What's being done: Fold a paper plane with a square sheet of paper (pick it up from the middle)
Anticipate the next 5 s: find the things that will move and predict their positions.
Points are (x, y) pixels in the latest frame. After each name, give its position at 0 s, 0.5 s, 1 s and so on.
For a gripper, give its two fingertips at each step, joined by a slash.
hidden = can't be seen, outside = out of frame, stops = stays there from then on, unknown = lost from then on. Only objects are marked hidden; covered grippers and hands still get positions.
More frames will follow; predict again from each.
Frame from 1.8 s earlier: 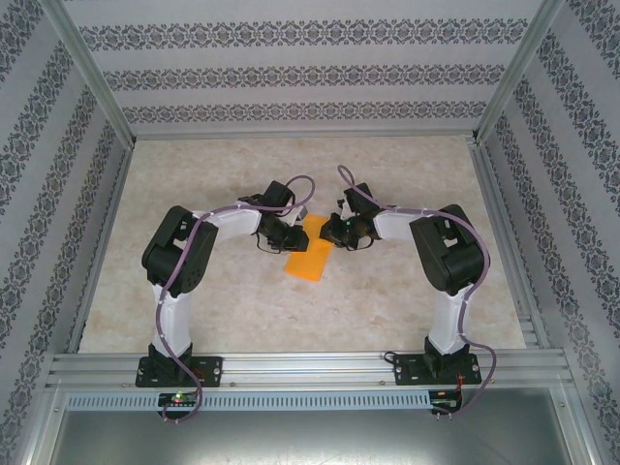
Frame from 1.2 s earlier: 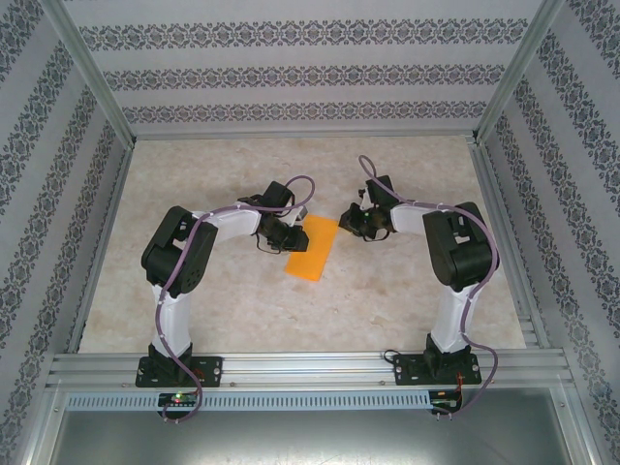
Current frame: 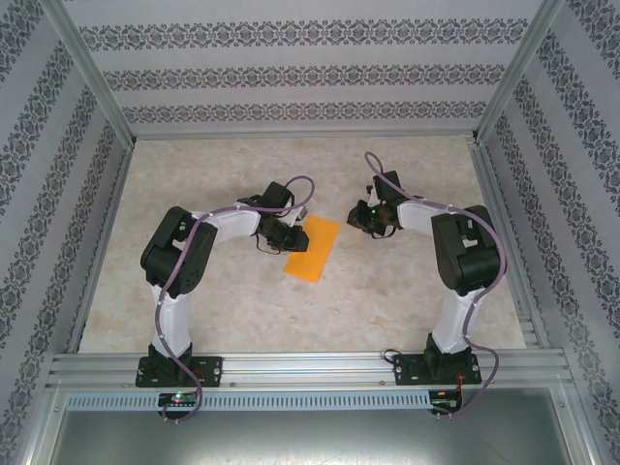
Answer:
orange sheet of paper: (312, 248) (312, 249) (306, 253) (306, 253) (307, 253) (307, 252) (306, 251) (306, 246) (305, 237) (304, 228) (304, 224)
robot's left gripper: (300, 251)/(306, 251) (301, 251)/(306, 251) (297, 254)/(304, 254) (297, 249)/(304, 250) (294, 253)/(300, 254) (294, 253)/(299, 254) (294, 254)/(299, 254) (296, 254)/(302, 255) (283, 236)/(300, 235) (277, 246)/(294, 240) (282, 243)/(290, 240)
robot's right gripper: (349, 222)/(352, 224) (334, 229)/(343, 233) (326, 239)/(336, 245) (318, 243)/(328, 249) (321, 248)/(331, 254) (315, 247)/(325, 254) (309, 243)/(318, 249) (311, 243)/(314, 245) (313, 236)/(314, 236) (310, 220)/(311, 220) (310, 217)/(311, 217)

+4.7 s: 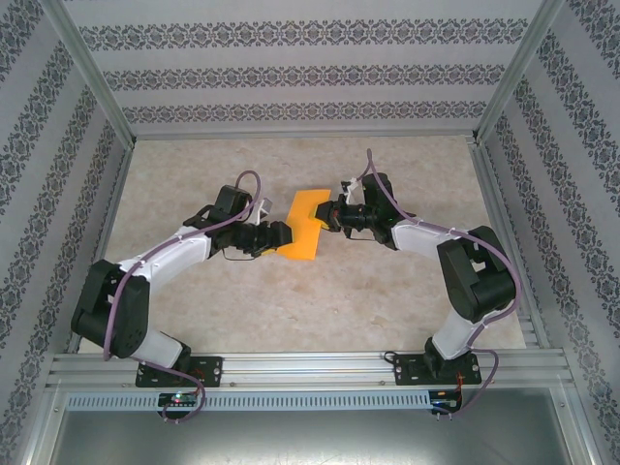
orange sheet of paper: (303, 225) (304, 224) (308, 232) (312, 242) (317, 252) stops
robot's left gripper: (279, 247)/(294, 241) (284, 241)/(288, 239) (290, 246)/(291, 246) (297, 259)/(298, 258) (297, 262)/(299, 261) (301, 262)/(303, 262) (304, 258)/(306, 257) (309, 257)/(311, 257) (316, 256)/(318, 255) stops
robot's right gripper: (310, 217)/(311, 217) (310, 217)/(310, 217) (310, 223)/(310, 223) (313, 238)/(315, 240) (326, 239)/(336, 245) (343, 231)/(352, 235) (334, 244)/(337, 246) (332, 245)/(335, 246) stops

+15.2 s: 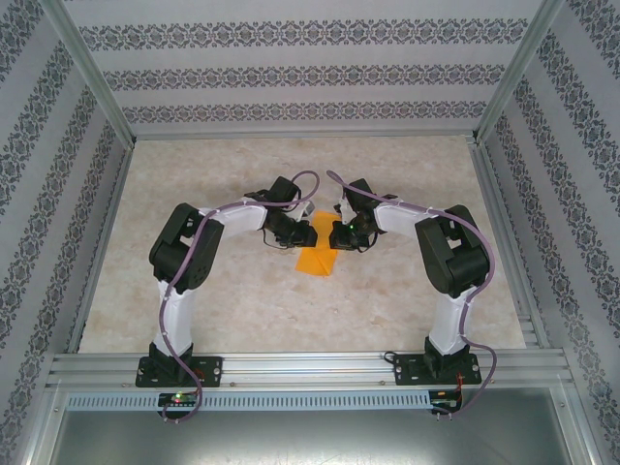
robot's right gripper: (333, 247)/(335, 248) (333, 247)/(334, 248) (333, 248)/(334, 248) (332, 247)/(336, 247) (335, 246)/(340, 247) (323, 247)/(326, 248) (317, 256)/(319, 256) (323, 266)/(325, 266) (324, 269)/(326, 269) (318, 262)/(319, 262) (321, 269)/(322, 270)

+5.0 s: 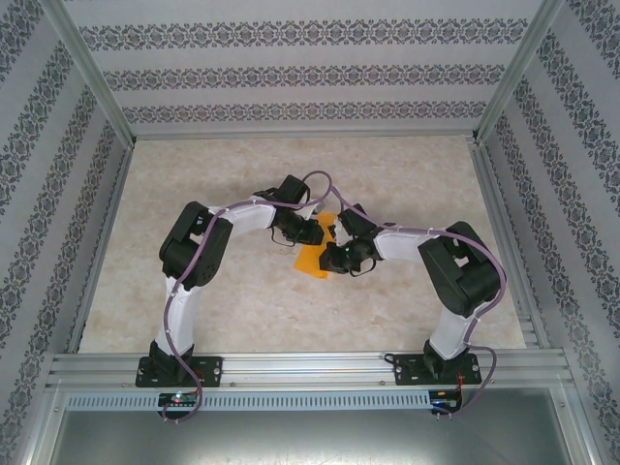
robot's left gripper: (316, 244)/(320, 244) (316, 244)/(320, 244) (316, 244)/(320, 244) (316, 243)/(321, 244) (316, 242)/(321, 243) (316, 235)/(321, 236) (318, 258)/(323, 257) (321, 258)/(326, 257) (323, 250)/(327, 249) (319, 236)/(323, 235) (316, 231)/(321, 231)
robot's right gripper: (321, 269)/(322, 270) (323, 274)/(324, 274) (326, 280)/(328, 280) (318, 270)/(320, 270) (321, 274)/(322, 275) (321, 274)/(323, 274) (322, 274)/(323, 275) (324, 275)/(326, 276) (326, 272)/(327, 273) (326, 272)/(328, 273) (330, 277)/(333, 278)

